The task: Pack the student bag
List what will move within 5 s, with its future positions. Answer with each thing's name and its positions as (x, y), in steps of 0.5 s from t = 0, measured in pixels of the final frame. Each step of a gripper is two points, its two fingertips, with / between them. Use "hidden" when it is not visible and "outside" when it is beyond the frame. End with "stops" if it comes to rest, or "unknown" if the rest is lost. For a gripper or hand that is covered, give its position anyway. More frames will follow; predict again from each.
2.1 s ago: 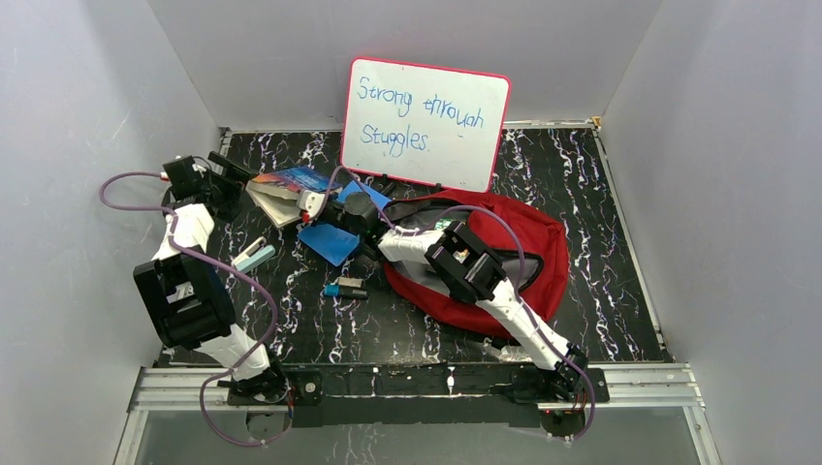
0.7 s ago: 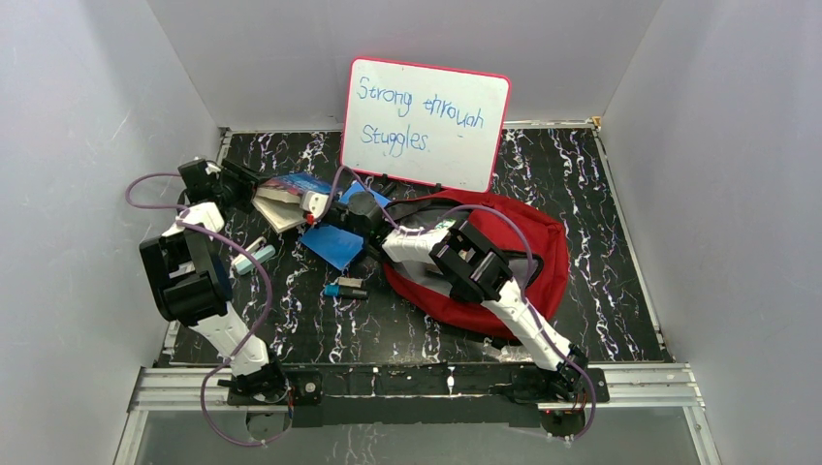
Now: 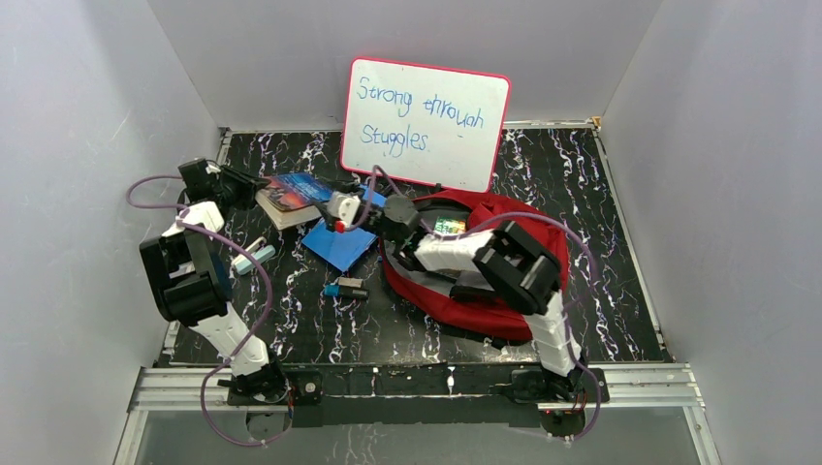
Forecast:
Jane Eyre paperback book: (295, 199) (295, 168) (348, 169) (389, 187) (396, 202) (405, 214) (414, 218) (421, 223) (431, 224) (436, 217) (437, 210)
robot's left gripper: (266, 188)/(268, 180) (249, 147)/(252, 140) (337, 137)/(341, 136) (375, 162)/(376, 169) (378, 171)/(377, 181) (384, 181)/(382, 192) (392, 179)/(391, 190) (392, 156)/(391, 192) (394, 171)/(393, 205) stops
robot's right gripper: (311, 197)/(319, 179) (356, 177)/(372, 164) (428, 170)/(450, 158) (441, 196)/(458, 173) (448, 203)/(464, 174) (446, 214)/(454, 186) (443, 211)/(445, 197) (445, 213)/(446, 205) (454, 210)/(456, 201) (462, 203)/(464, 193) (468, 196)/(470, 186)

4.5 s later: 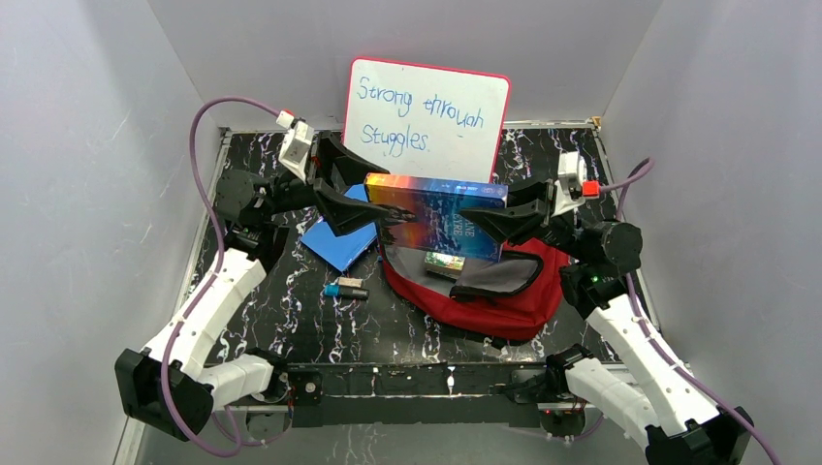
Jane Eyre paperback book: (437, 217) (437, 210) (438, 202) (438, 200) (439, 201) (444, 201) (433, 192) (416, 184) (399, 177) (401, 178) (401, 185)
robot's left gripper: (390, 173)/(390, 209) (395, 175)/(393, 208) (410, 186)/(406, 209) (410, 197)/(406, 216) (409, 201)/(407, 211) (417, 197)/(415, 205) (383, 174)/(387, 176) (375, 182)/(380, 182) stops
robot's right gripper: (462, 203)/(465, 193) (467, 195)/(470, 185) (464, 185)/(466, 175) (467, 190)/(469, 179) (466, 190)/(468, 179) (477, 183)/(490, 156) (511, 164)/(535, 166) (503, 217)/(539, 221) (512, 253)/(550, 259) (508, 259)/(540, 264) (512, 256)/(524, 258)

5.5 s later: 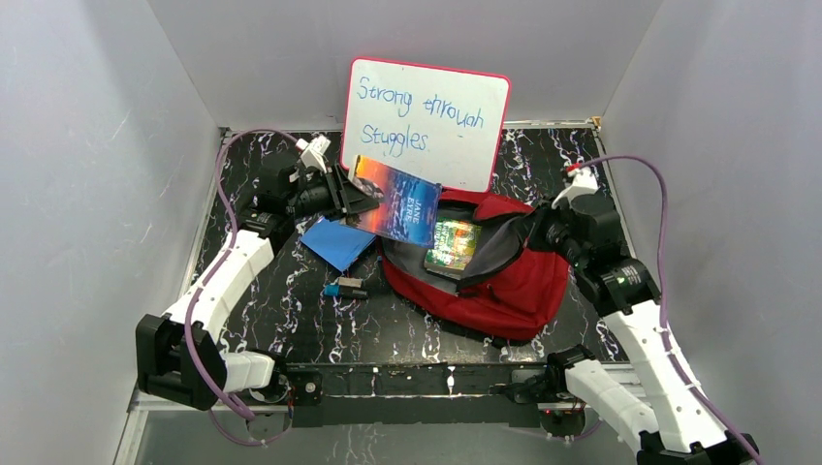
Jane Eyre paperback book: (394, 200) (403, 205) (415, 211) (431, 219) (447, 227) (464, 235) (470, 240) (474, 245) stops
robot's left gripper: (373, 204)/(378, 202) (374, 206)/(379, 202) (400, 217)/(404, 213) (413, 224)/(417, 221) (435, 236)/(439, 233) (452, 240)/(456, 237) (467, 246)/(471, 243) (460, 251)/(472, 246) (436, 232)/(459, 230) (361, 203)/(391, 206) (335, 228)/(365, 239)
robot's right gripper: (516, 222)/(516, 222) (509, 203)/(509, 203) (506, 196)/(506, 196) (506, 193)/(506, 193) (504, 193)/(504, 193) (501, 194)/(501, 194) (500, 193)/(500, 193) (501, 193)/(501, 193) (504, 192)/(504, 192) (519, 195)/(519, 195) (526, 197)/(526, 197)

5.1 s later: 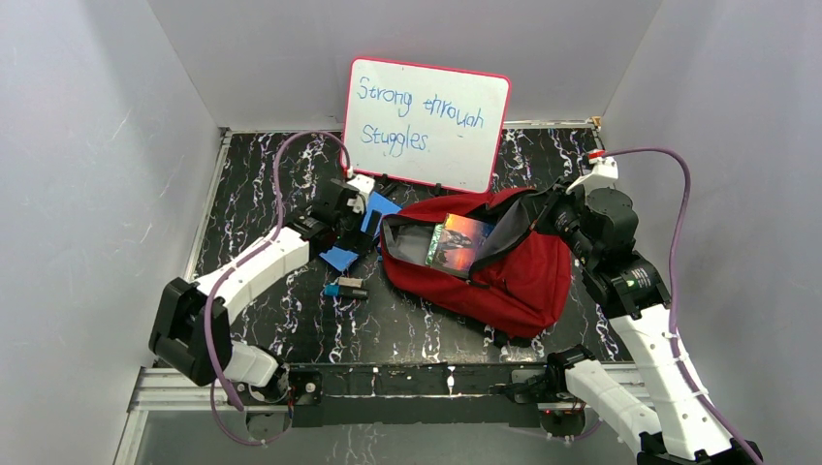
blue folder: (345, 226) (347, 225) (347, 222) (351, 214) (360, 184) (389, 177) (419, 195) (422, 189) (433, 188) (450, 203) (461, 217)
robot's left gripper: (336, 231)/(366, 243) (332, 247)/(358, 263) (328, 250)/(345, 264) (329, 253)/(332, 255) (319, 214)/(321, 215) (355, 193)/(357, 194) (385, 226)/(387, 227) (397, 211)/(399, 211) (415, 208)/(416, 208) (430, 224)/(431, 224) (450, 251)/(451, 251)

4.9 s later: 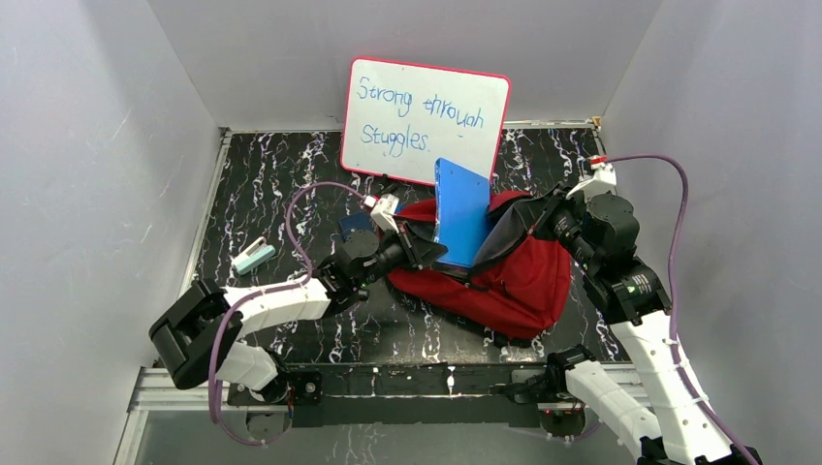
blue folder: (462, 215) (458, 225) (453, 236) (453, 236) (453, 236) (453, 236) (453, 238) (452, 243) (443, 228) (444, 225) (459, 238)
robot's left gripper: (446, 248)/(447, 248) (459, 272)/(462, 272) (426, 282)/(449, 284) (365, 223)/(394, 221) (411, 189)/(429, 199) (422, 196)/(434, 204) (436, 207)/(445, 213) (439, 209)/(440, 210) (403, 189)/(405, 189) (402, 194)/(404, 193) (425, 224)/(427, 223)

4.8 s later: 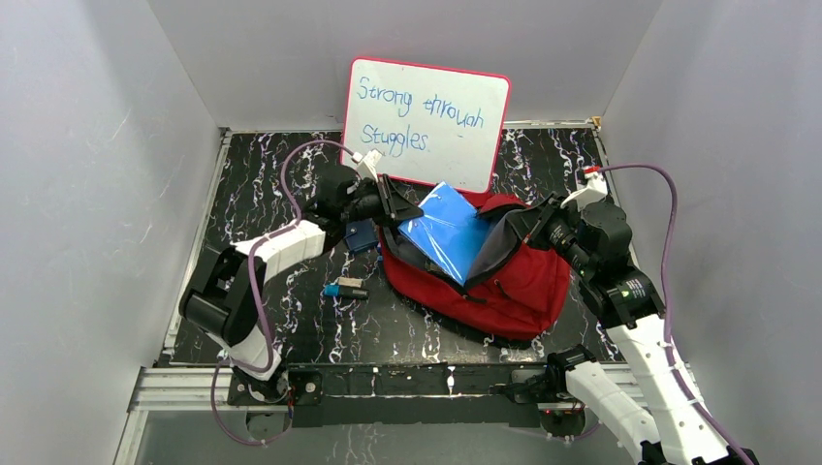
blue folder: (453, 234) (469, 247) (481, 259) (485, 265) (485, 265) (485, 266) (484, 264) (482, 259) (483, 255) stops
red backpack: (479, 265) (480, 265) (481, 265) (483, 266) (483, 266) (482, 266) (481, 264) (480, 259) (484, 256) (490, 251) (486, 256)
robot's left gripper: (420, 213)/(423, 212) (438, 237)/(440, 237) (455, 258)/(458, 258) (447, 257)/(465, 258) (379, 221)/(408, 227) (371, 225)/(395, 236) (389, 203)/(391, 204) (397, 184)/(399, 185) (405, 219)/(407, 219) (424, 241)/(425, 241) (402, 237)/(404, 237)
robot's right gripper: (511, 213)/(511, 213) (510, 214)/(510, 214) (508, 213)/(508, 213) (508, 213)/(508, 213) (510, 213)/(510, 213) (511, 214)/(511, 214) (512, 213)/(512, 213) (513, 206)/(513, 206) (516, 171)/(516, 171) (493, 152)/(493, 152) (490, 185)/(490, 185)

